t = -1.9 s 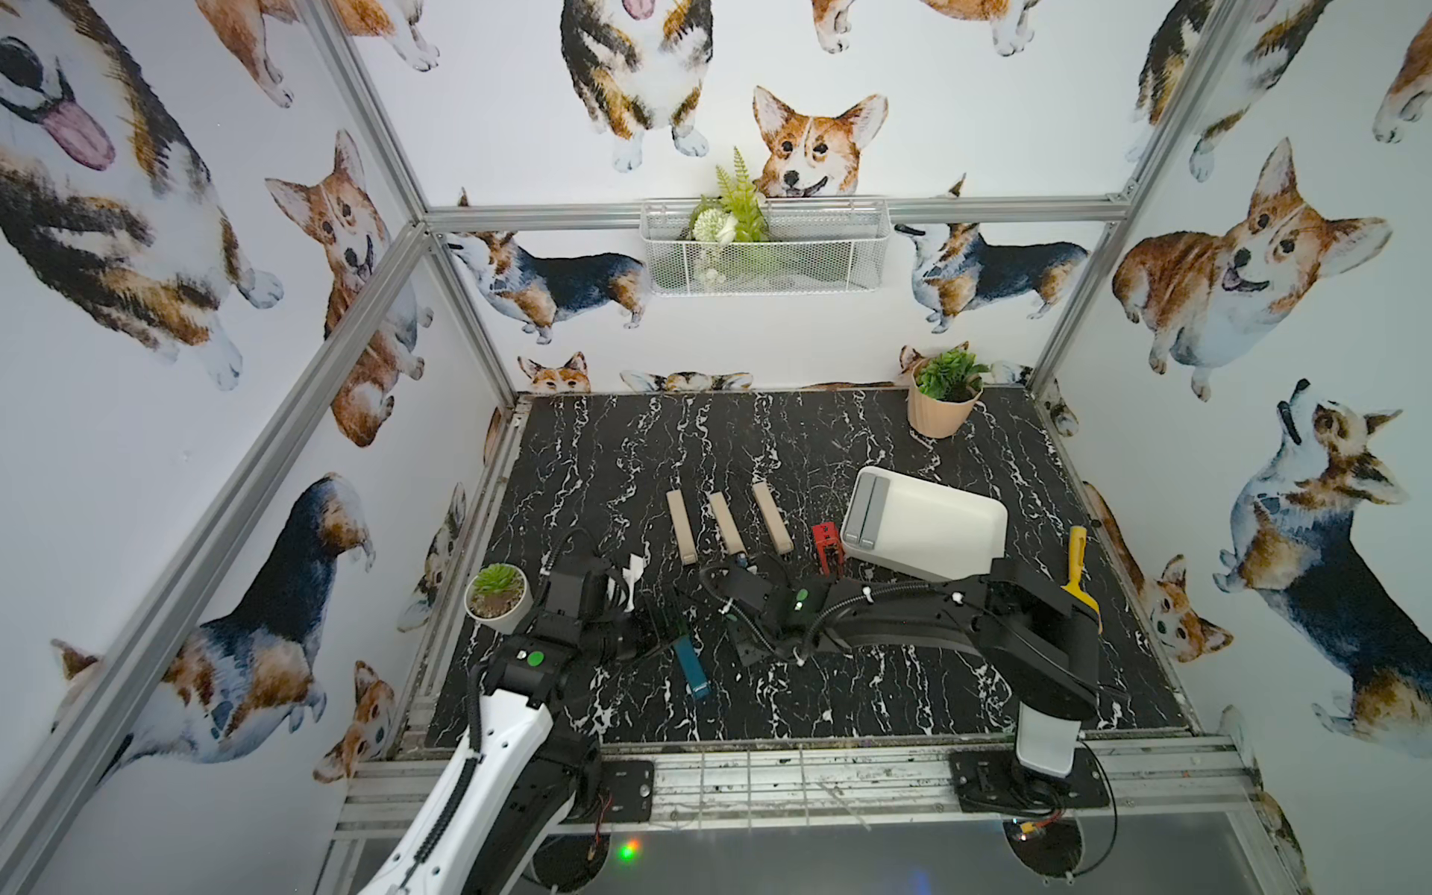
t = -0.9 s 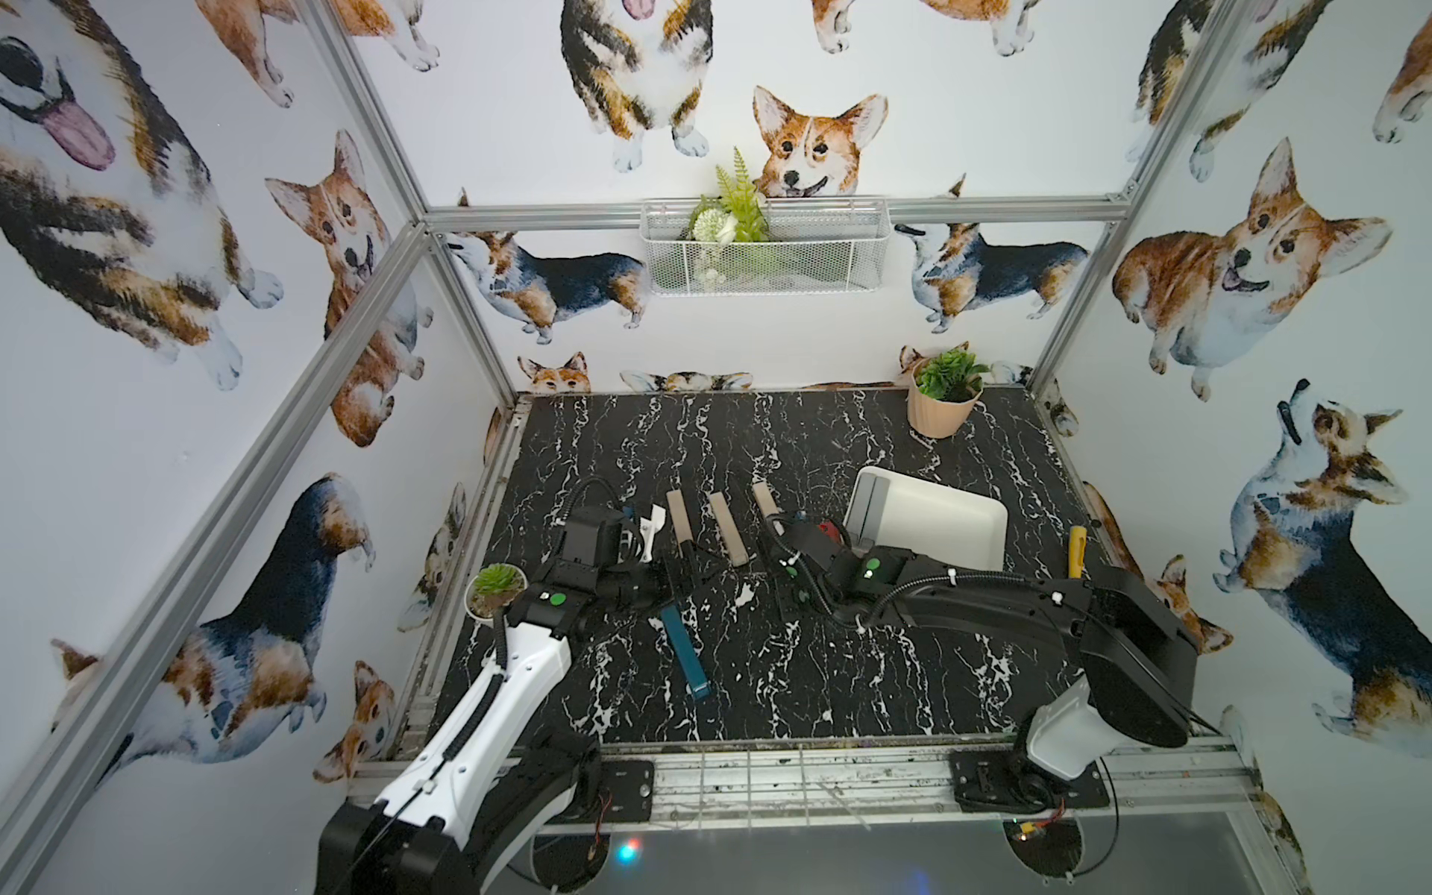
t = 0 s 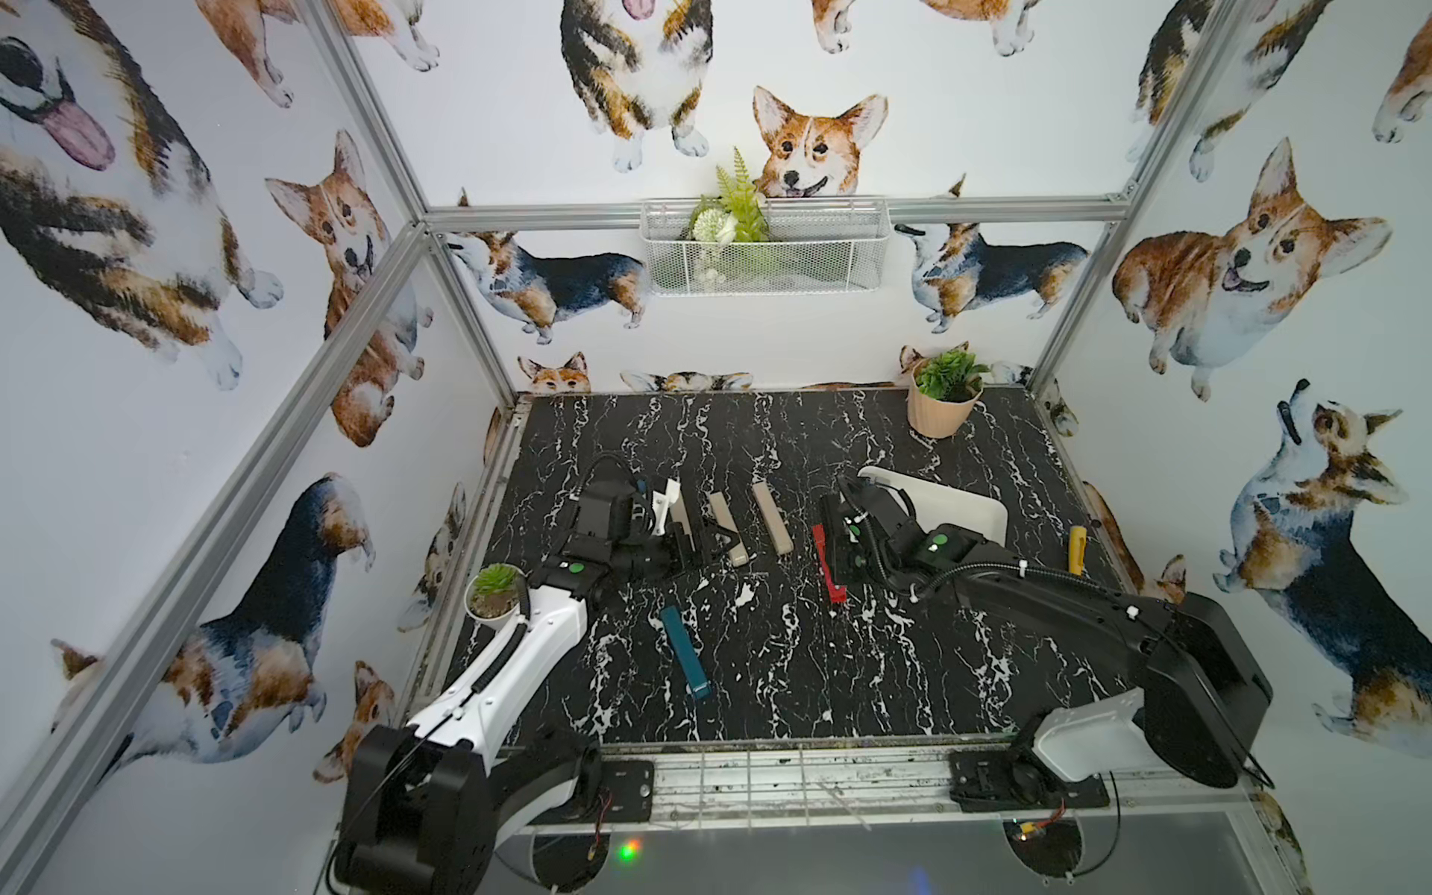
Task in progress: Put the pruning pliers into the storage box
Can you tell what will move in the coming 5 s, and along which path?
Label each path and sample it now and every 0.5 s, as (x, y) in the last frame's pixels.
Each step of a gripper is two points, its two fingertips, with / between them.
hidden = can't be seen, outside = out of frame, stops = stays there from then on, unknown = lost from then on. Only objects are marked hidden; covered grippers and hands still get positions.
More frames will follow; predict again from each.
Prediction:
black pruning pliers: (837, 539) (869, 527) (890, 519) (902, 515) (906, 515) (902, 517) stops
left gripper: (727, 526)/(738, 544) (727, 509)/(736, 532) (729, 502)/(736, 527) (729, 490)/(741, 512) (729, 490)/(741, 515) (731, 491)/(741, 516) (732, 493)/(741, 518) (732, 498)/(741, 522) (732, 503)/(741, 527) stops
right gripper: (828, 553)/(848, 548) (858, 538)/(880, 538) (879, 531)/(901, 531) (891, 526)/(913, 526) stops

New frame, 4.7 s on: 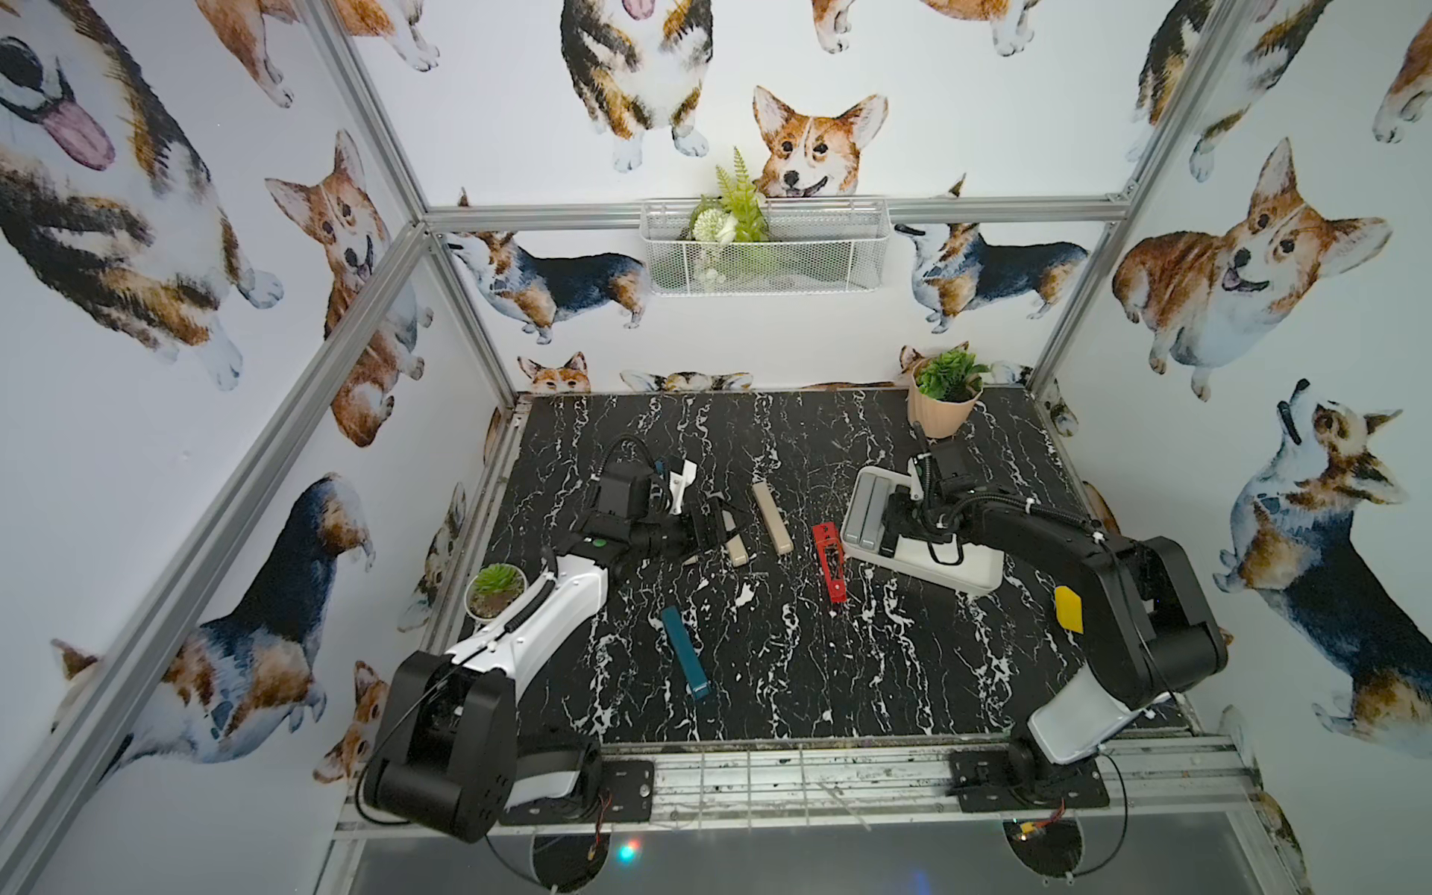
left gripper: (729, 508)/(738, 533) (729, 510)/(738, 535) (729, 510)/(738, 535) (729, 511)/(739, 535) (729, 512)/(740, 537) (729, 512)/(741, 537) (729, 512)/(741, 537) (729, 513)/(740, 537) (729, 516)/(738, 538) (723, 535)/(736, 549) (712, 556)/(723, 576)
right gripper: (884, 519)/(906, 524) (892, 517)/(909, 521) (897, 517)/(912, 521) (899, 517)/(912, 521) (898, 517)/(911, 521) (895, 515)/(909, 519) (897, 511)/(910, 516) (899, 507)/(913, 511) (899, 513)/(915, 518) (882, 532)/(901, 534) (841, 562)/(862, 562)

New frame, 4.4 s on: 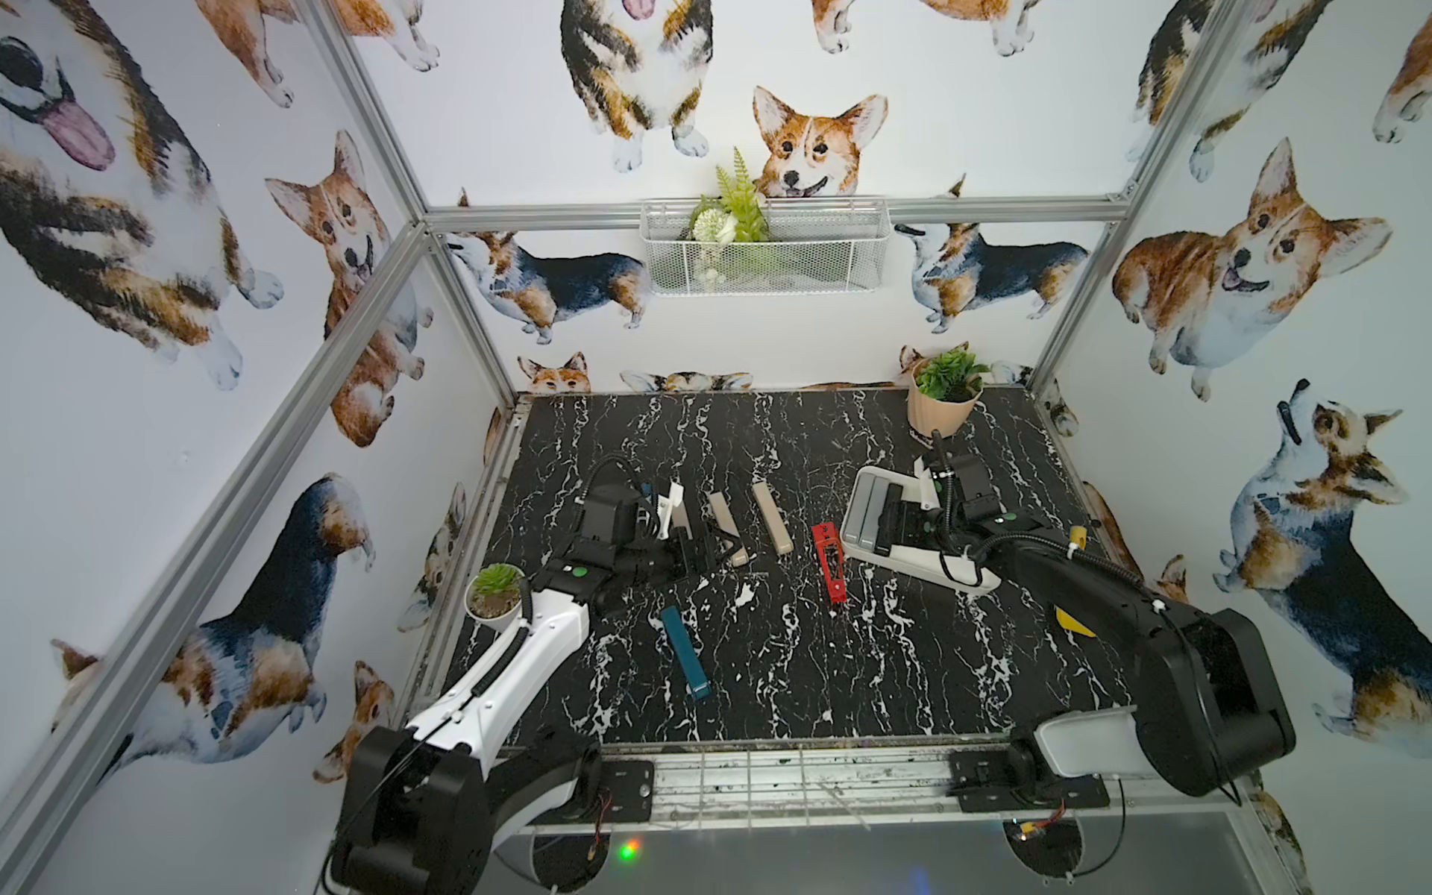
teal pruning pliers: (685, 651) (685, 651) (685, 651) (685, 651) (685, 651) (685, 651) (684, 651) (683, 651) (681, 651) (691, 646) (723, 634)
left gripper: (725, 530)/(738, 544) (714, 552)/(726, 571) (703, 573)/(713, 598) (690, 594)/(699, 623) (675, 614)/(686, 641) (670, 620)/(681, 647) (662, 631)/(675, 660) (658, 642)/(671, 670) (656, 648)/(670, 675) (662, 642)/(675, 668) (674, 629)/(685, 654)
right gripper: (891, 526)/(908, 528) (849, 556)/(870, 556) (807, 587)/(832, 584) (767, 615)/(795, 610) (731, 635)/(760, 628) (696, 653)/(728, 644) (679, 662)/(710, 651) (676, 661)/(703, 651) (674, 660)/(695, 651) (684, 656)/(705, 647) (716, 644)/(737, 635)

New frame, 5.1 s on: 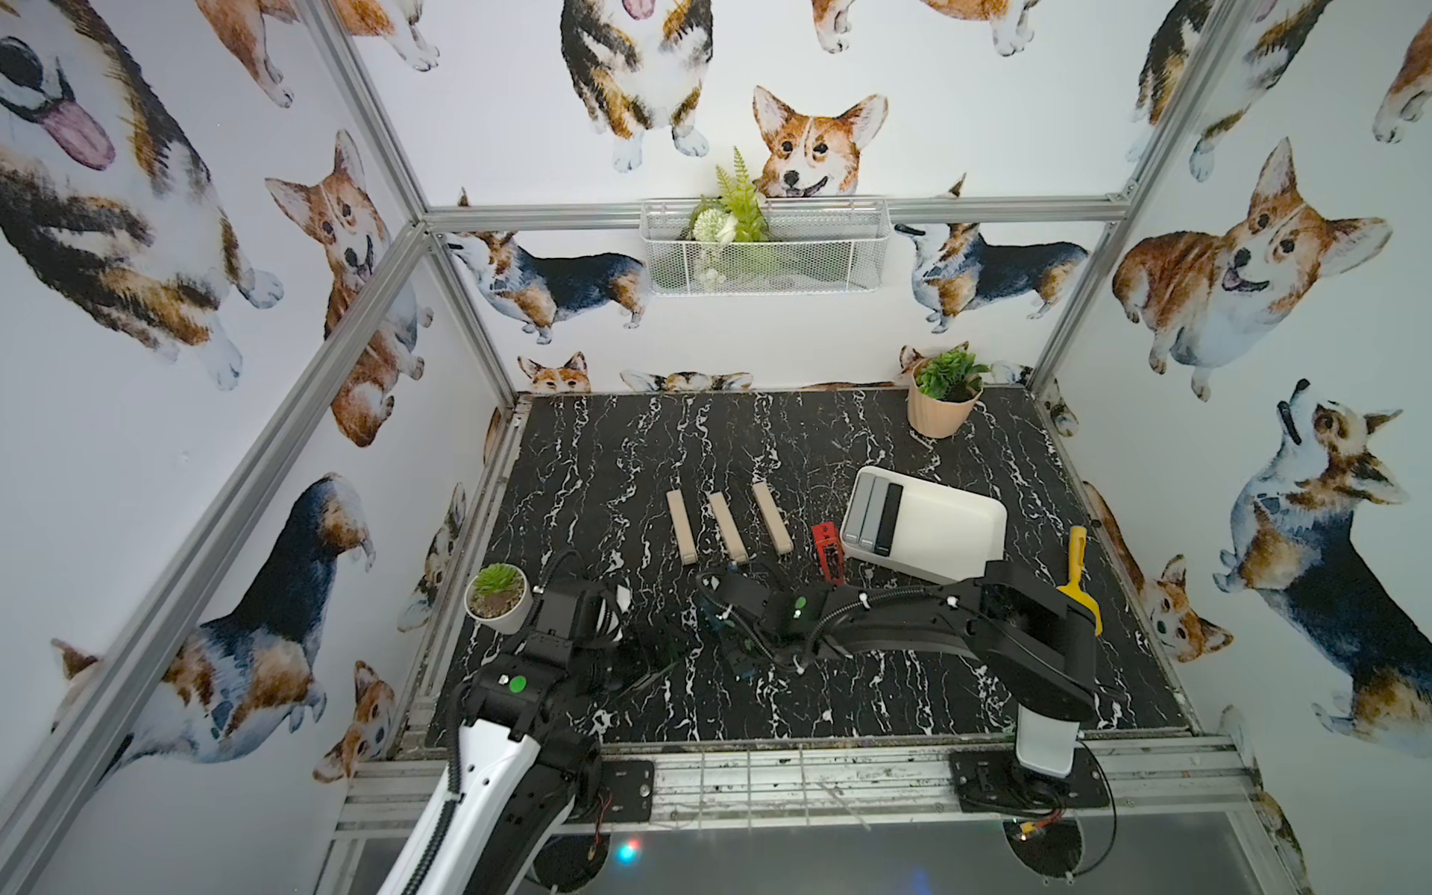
teal pruning pliers: (729, 631) (764, 604) (799, 576) (831, 550) (859, 533) (882, 522) (901, 517) (911, 515) stops
left gripper: (676, 626)/(687, 651) (689, 596)/(699, 621) (702, 565)/(711, 590) (716, 546)/(726, 564) (725, 529)/(736, 545) (727, 519)/(738, 536) stops
right gripper: (723, 642)/(743, 633) (757, 617)/(777, 609) (792, 591)/(812, 584) (823, 565)/(843, 560) (850, 547)/(870, 544) (873, 536)/(894, 535) (890, 529)/(912, 528) (900, 525)/(922, 526) stops

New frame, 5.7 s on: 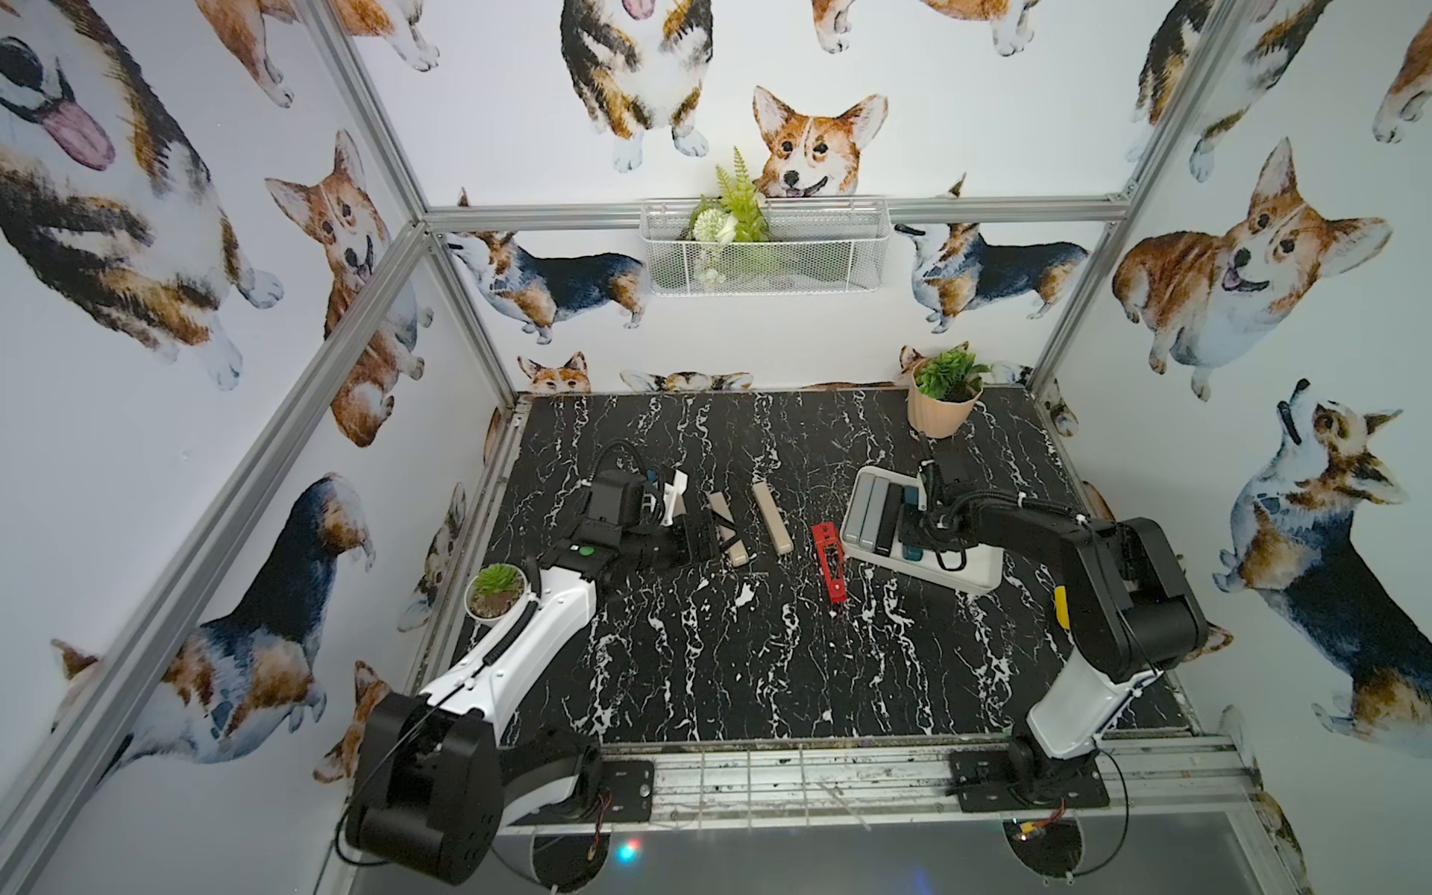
left gripper: (729, 521)/(741, 535) (729, 523)/(741, 536) (729, 524)/(741, 538) (729, 527)/(741, 539) (729, 530)/(741, 541) (729, 530)/(741, 541) (729, 530)/(741, 541) (729, 530)/(741, 541) (728, 533)/(739, 544) (723, 537)/(736, 551) (708, 536)/(720, 556)
right gripper: (899, 530)/(922, 530) (898, 529)/(923, 530) (904, 526)/(927, 528) (913, 522)/(930, 525) (909, 525)/(925, 527) (907, 526)/(923, 528) (908, 523)/(923, 525) (911, 523)/(927, 525) (887, 528)/(910, 528) (842, 532)/(869, 529) (805, 531)/(833, 526)

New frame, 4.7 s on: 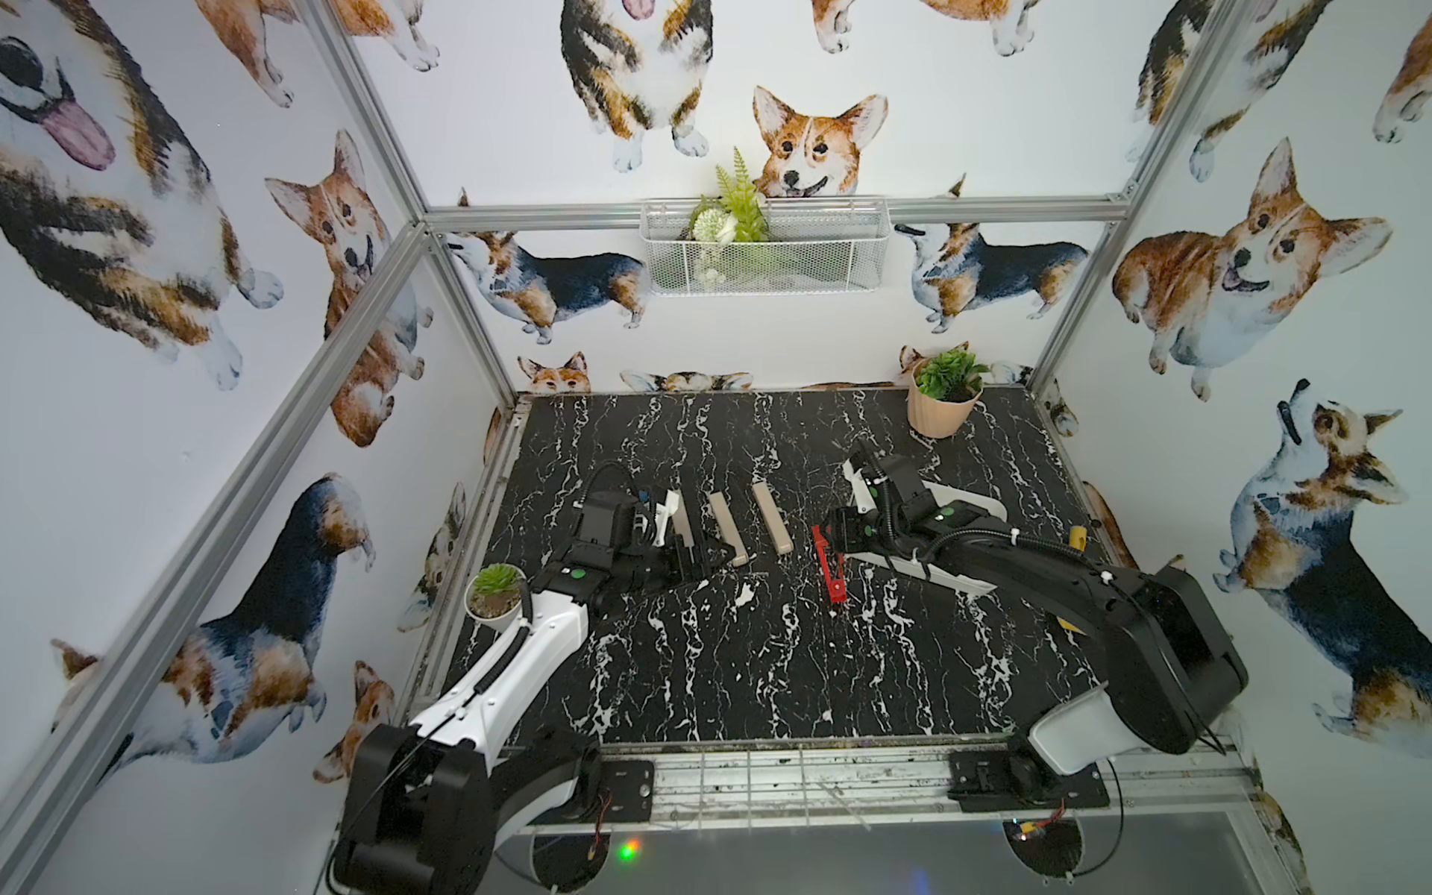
beige pruning pliers: (772, 517) (772, 517) (772, 517) (772, 517) (772, 517) (772, 517) (776, 518) (792, 515) (810, 508) (846, 501) (876, 506)
left gripper: (720, 539)/(734, 555) (699, 534)/(711, 557) (689, 533)/(702, 553) (689, 537)/(698, 557) (687, 537)/(696, 557) (687, 537)/(696, 557) (687, 536)/(696, 557) (687, 535)/(696, 555) (687, 524)/(696, 546) (685, 508)/(694, 535) (699, 502)/(709, 525)
right gripper: (823, 533)/(850, 528) (793, 531)/(822, 525) (773, 531)/(802, 524) (767, 533)/(794, 524) (765, 533)/(790, 524) (767, 533)/(787, 524) (771, 533)/(789, 524) (788, 530)/(805, 524) (808, 530)/(826, 524) (839, 524)/(859, 519) (868, 526)/(889, 523)

